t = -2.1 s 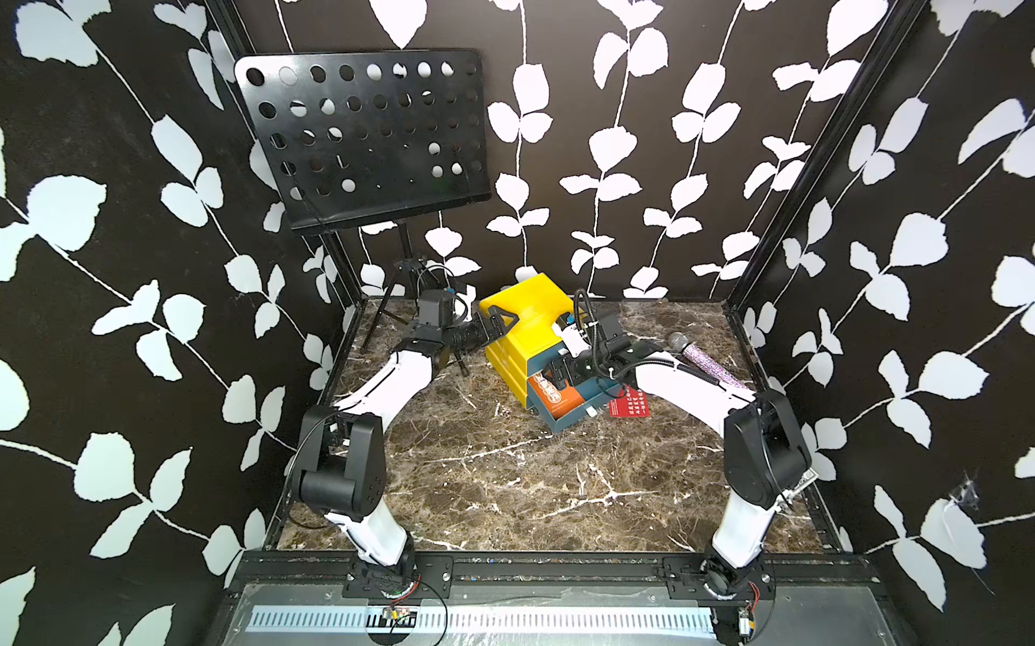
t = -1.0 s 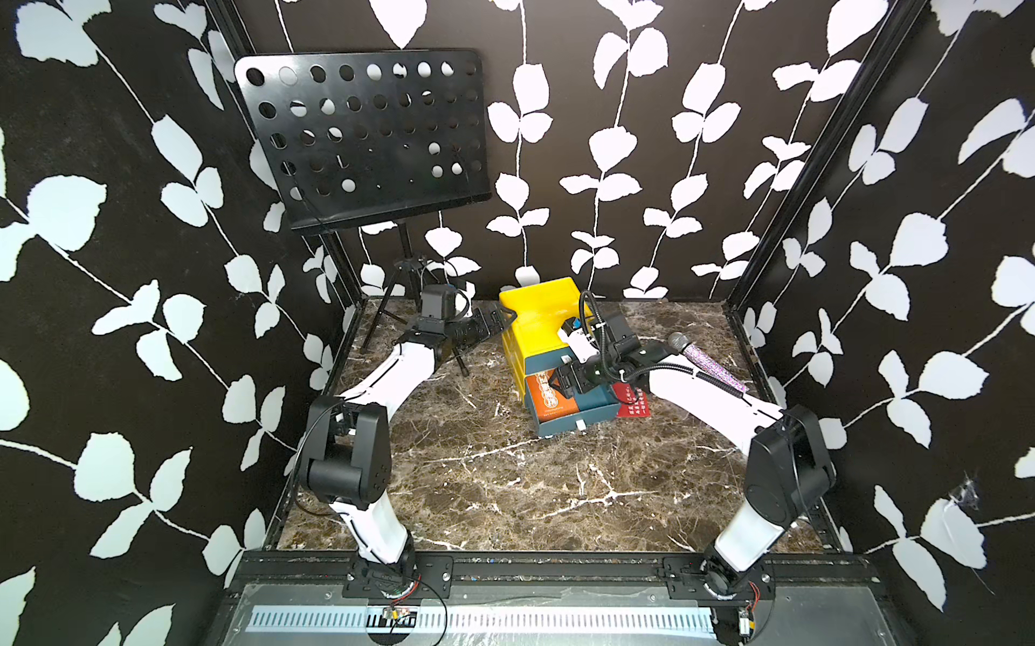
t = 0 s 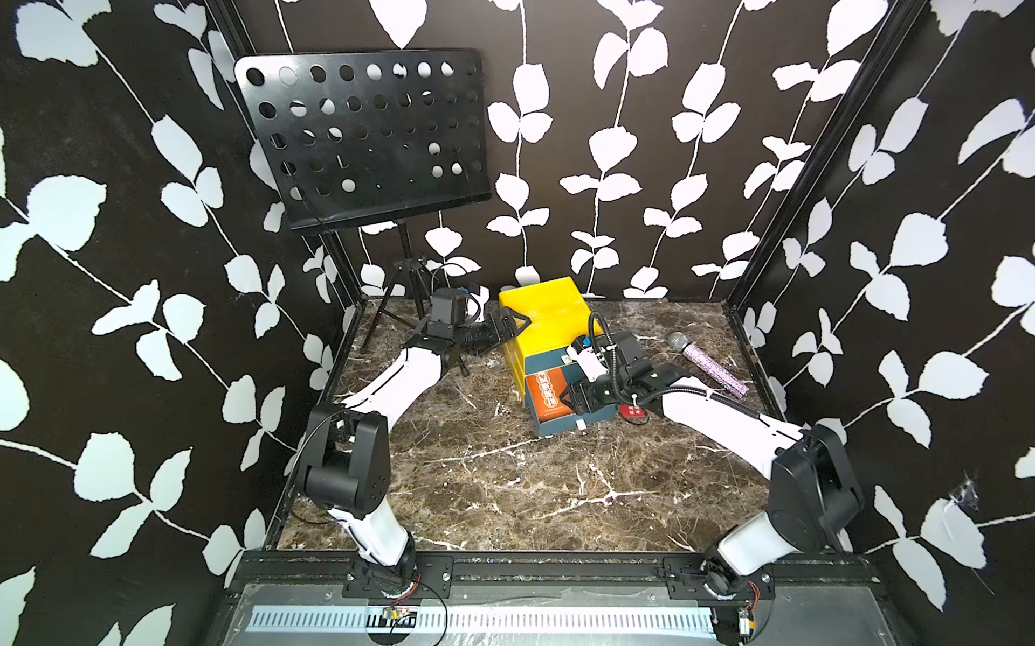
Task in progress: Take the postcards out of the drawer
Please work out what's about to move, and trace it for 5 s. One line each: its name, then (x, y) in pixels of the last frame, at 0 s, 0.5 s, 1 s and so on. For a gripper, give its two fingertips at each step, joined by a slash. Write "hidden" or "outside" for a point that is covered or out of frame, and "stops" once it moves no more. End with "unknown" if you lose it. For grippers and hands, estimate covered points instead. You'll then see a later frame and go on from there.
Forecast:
yellow drawer cabinet: (543, 336) (539, 331) (540, 326) (542, 317) (543, 315) (551, 321) (553, 323) (554, 321) (555, 319) (550, 313) (548, 312)
teal middle drawer: (571, 397) (564, 391) (560, 384) (550, 371) (550, 371) (550, 381) (550, 384) (554, 381) (559, 378) (561, 371) (558, 368)
orange postcard with white label: (551, 394) (545, 386) (542, 381) (530, 365) (530, 365) (532, 373) (532, 375) (536, 373) (540, 371) stops
robot's left gripper: (507, 336)/(530, 321) (509, 340)/(531, 325) (510, 338)/(532, 323) (509, 334)/(530, 318) (510, 332)/(531, 315) (512, 331)/(533, 314) (512, 332)/(534, 315) (498, 356)/(522, 340) (520, 372)/(539, 357) stops
robot's right gripper: (559, 398)/(579, 388) (552, 395)/(573, 386) (546, 391)/(567, 383) (530, 375)/(551, 373) (523, 380)/(539, 380) (529, 400)/(544, 398) (537, 396)/(554, 394) (546, 378)/(568, 378) (545, 381)/(568, 381) (534, 371)/(556, 373) (535, 364)/(553, 369)

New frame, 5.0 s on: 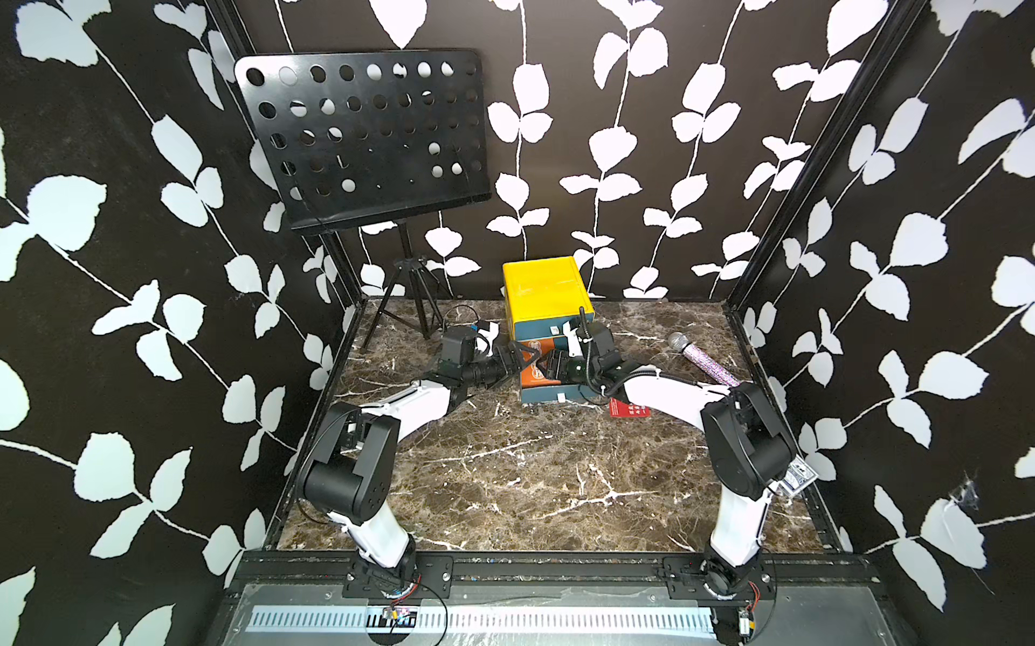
orange postcard with white label: (540, 363) (542, 365) (545, 367) (553, 369) (568, 366) (583, 367) (590, 366) (590, 362) (590, 359) (579, 349) (562, 338)
orange postcard with three text lines: hidden hidden hidden hidden hidden (593, 381) (594, 378) (595, 374) (595, 373) (595, 385) (615, 392)
robot's left gripper: (521, 371)/(540, 355) (522, 373)/(541, 357) (523, 374)/(543, 358) (525, 375)/(544, 359) (519, 368)/(539, 352) (514, 352)/(534, 340) (543, 343)/(556, 334) (555, 338)/(565, 330) (561, 329)/(561, 328) (555, 323)/(555, 323) (531, 309)/(531, 309)
robot's right gripper: (535, 364)/(553, 369) (532, 360)/(546, 365) (540, 362)/(543, 363) (554, 365)/(554, 365) (576, 366)/(576, 366) (598, 369)/(598, 369) (602, 371)/(602, 371) (603, 363)/(603, 363) (603, 363)/(603, 363) (603, 375)/(604, 376) (616, 384)/(616, 384)

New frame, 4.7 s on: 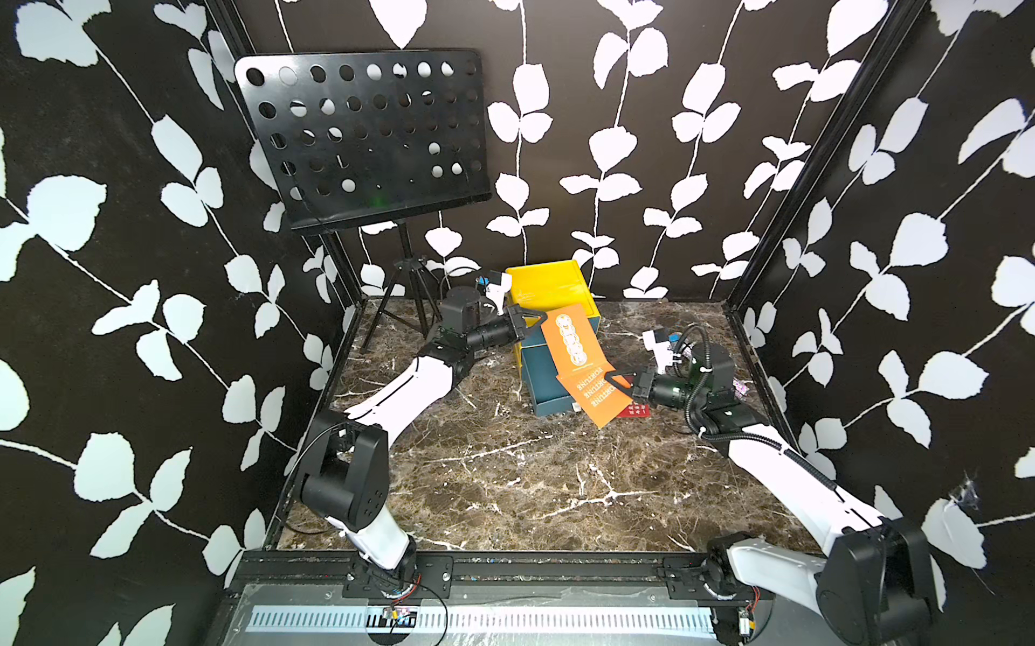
orange postcard with white label: (574, 344) (551, 333) (554, 346) (556, 357) (558, 365) (561, 365) (580, 364) (599, 364) (609, 360) (610, 362) (614, 381)
orange postcard with three text lines: (595, 391) (632, 392) (659, 395) (667, 395) stops
robot's left gripper: (545, 316)/(545, 316) (529, 308)/(529, 308) (535, 326)/(535, 326) (537, 333)/(537, 333) (537, 338)/(537, 338) (540, 338)/(540, 338) (559, 334)/(559, 334) (580, 335)/(580, 335) (587, 333)/(587, 333) (586, 332)/(588, 330) (553, 339)/(576, 331)
robot's right gripper: (605, 377)/(606, 377) (644, 385)/(644, 385) (687, 386)/(687, 386) (683, 382)/(683, 382) (687, 389)/(691, 398) (702, 389)/(713, 401) (657, 361)/(668, 370) (629, 351)/(638, 356) (615, 353)/(618, 355) (617, 352)/(617, 352) (622, 367)/(622, 367)

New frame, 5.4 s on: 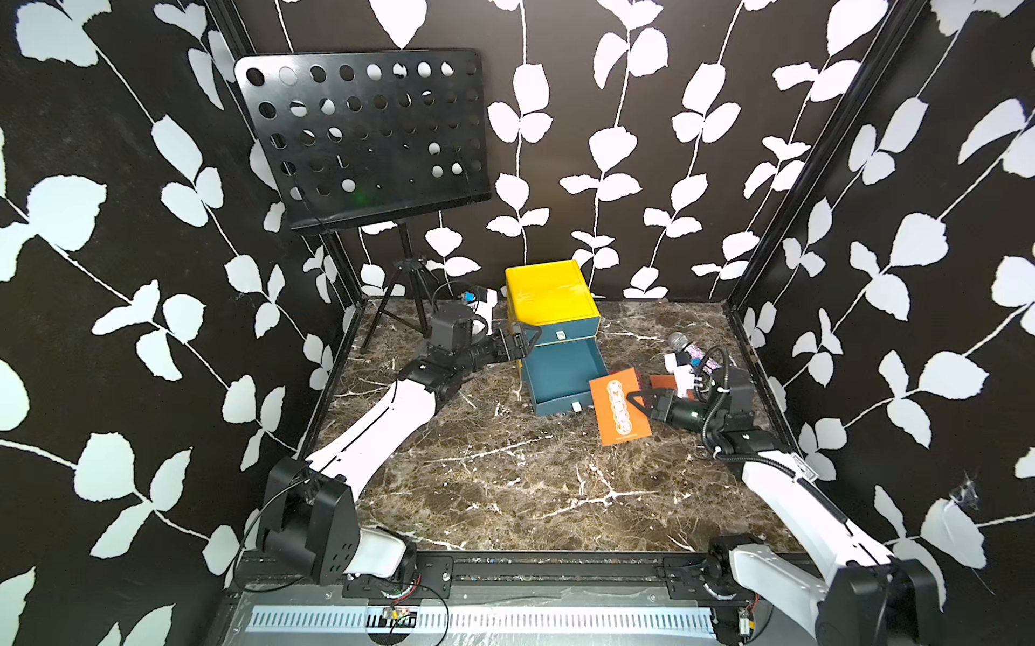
teal middle drawer: (568, 376) (568, 376) (568, 376) (568, 376) (568, 376) (568, 376) (568, 376) (566, 373) (560, 356) (553, 338) (549, 326)
orange postcard with white label: (619, 407) (623, 457) (616, 467) (618, 476) stops
robot's left gripper: (510, 336)/(539, 330) (501, 345)/(531, 337) (487, 351)/(519, 342) (487, 349)/(519, 341) (484, 353)/(517, 346) (476, 360)/(508, 352) (474, 369)/(506, 361) stops
robot's right gripper: (627, 397)/(627, 397) (630, 447)/(630, 447) (624, 457)/(624, 457) (628, 466)/(634, 471) (631, 447)/(641, 454) (601, 424)/(609, 428) (579, 411)/(586, 414) (573, 405)/(575, 406) (567, 382)/(567, 382) (554, 363)/(555, 363) (552, 347)/(553, 348)

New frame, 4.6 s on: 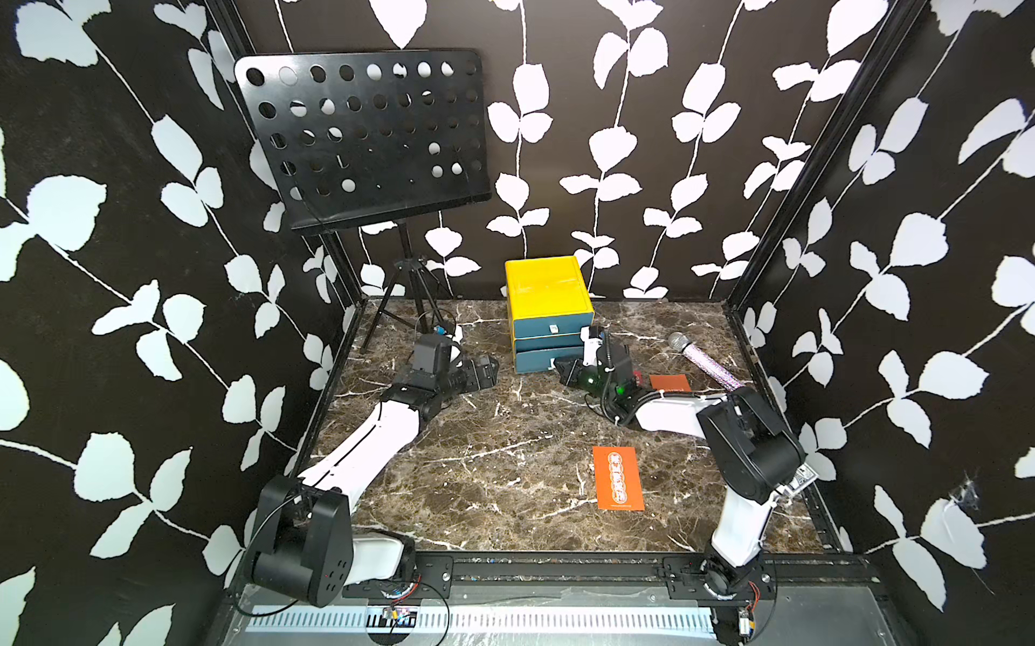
yellow drawer cabinet: (548, 313) (547, 312) (547, 312) (546, 313) (543, 316) (541, 319) (531, 336) (521, 354) stops
teal middle drawer: (551, 336) (548, 325) (548, 324) (547, 324) (545, 327) (542, 330) (533, 347) (524, 364) stops
teal bottom drawer: hidden (548, 344) (548, 343) (547, 343) (545, 347) (542, 350) (534, 366) (526, 383) stops
robot's left gripper: (464, 370)/(498, 364) (470, 365)/(502, 358) (469, 365)/(502, 358) (467, 359)/(500, 352) (464, 359)/(498, 351) (461, 355)/(495, 348) (465, 329)/(499, 323) (471, 336)/(503, 326) (468, 349)/(501, 339) stops
robot's right gripper: (554, 361)/(555, 362) (551, 346)/(553, 347) (564, 353)/(574, 356) (598, 300)/(618, 304) (580, 293)/(595, 297) (576, 295)/(582, 296) (579, 319)/(584, 319) (556, 332)/(566, 332) (585, 350)/(597, 349) (579, 413)/(590, 413) (551, 416)/(561, 416)

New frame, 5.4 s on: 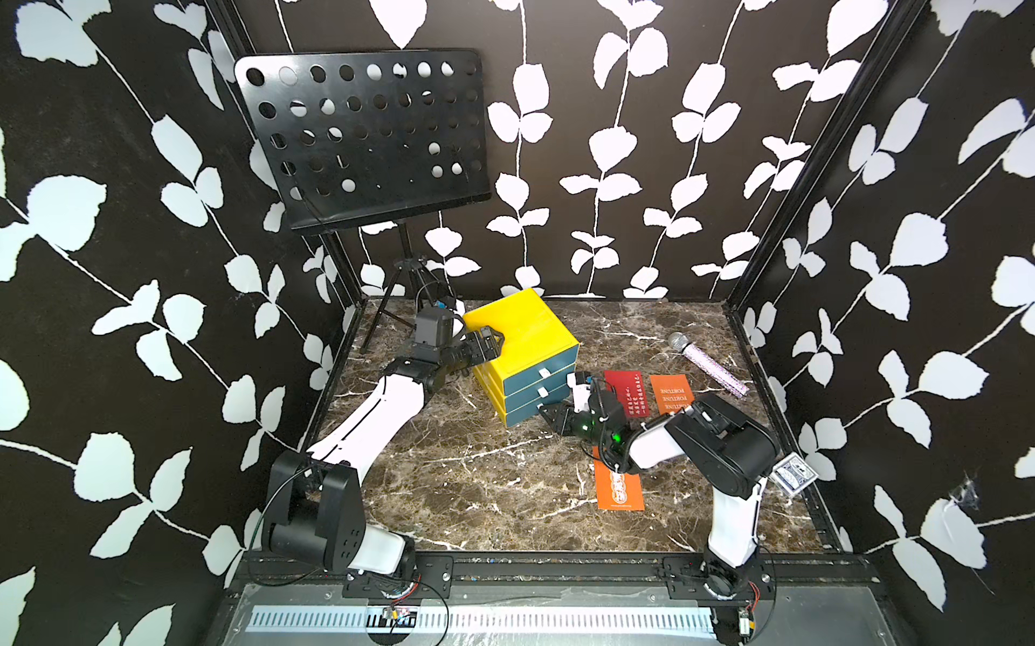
teal bottom drawer: (526, 384) (528, 391) (545, 419) (550, 426) (550, 426) (550, 426) (550, 426) (546, 423) stops
robot's right gripper: (539, 411)/(546, 411) (544, 413)/(544, 413) (564, 443)/(564, 443) (564, 457)/(568, 457) (558, 430)/(578, 429) (539, 422)/(562, 419) (536, 421)/(556, 419) (532, 423)/(551, 421) (524, 418)/(538, 419) (523, 411)/(530, 412) (530, 409)/(530, 409)

